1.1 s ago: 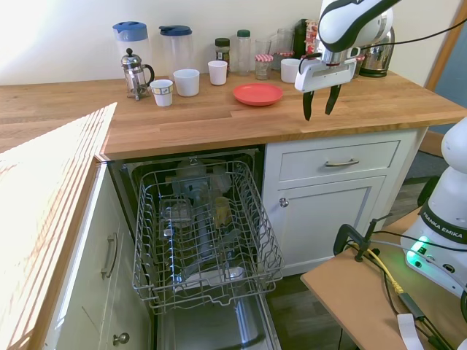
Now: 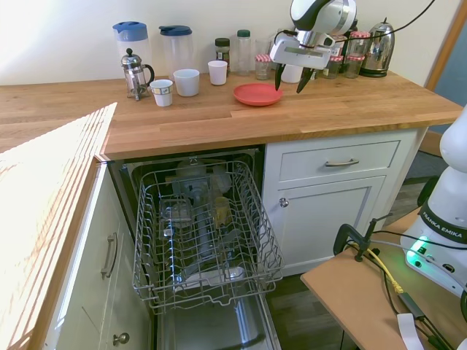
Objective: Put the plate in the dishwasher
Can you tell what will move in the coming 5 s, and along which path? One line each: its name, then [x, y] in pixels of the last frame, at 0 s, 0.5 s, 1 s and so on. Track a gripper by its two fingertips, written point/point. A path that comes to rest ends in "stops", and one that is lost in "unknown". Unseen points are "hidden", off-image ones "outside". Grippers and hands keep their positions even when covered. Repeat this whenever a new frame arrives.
red plate: [258, 94] [258, 94] [258, 94] [257, 94] [252, 93] [246, 92] [222, 94] [197, 95] [185, 146] [175, 200] [184, 225]
gripper: [300, 90]/[279, 88] [291, 95]/[271, 91] [289, 99]/[270, 94] [283, 99]/[271, 95] [277, 99]/[272, 97] [278, 82]/[278, 82] [238, 39]/[238, 39] [210, 54]/[210, 54] [183, 111]/[183, 111] [166, 165]/[166, 165] [170, 189]/[170, 189]

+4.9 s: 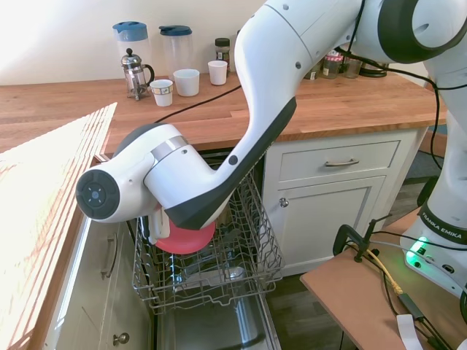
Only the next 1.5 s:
red plate: [183, 223] [187, 237] [201, 245] [202, 249]
gripper: [169, 186]/[169, 186] [178, 204]/[178, 204] [191, 222]/[191, 222] [195, 227]/[195, 229]

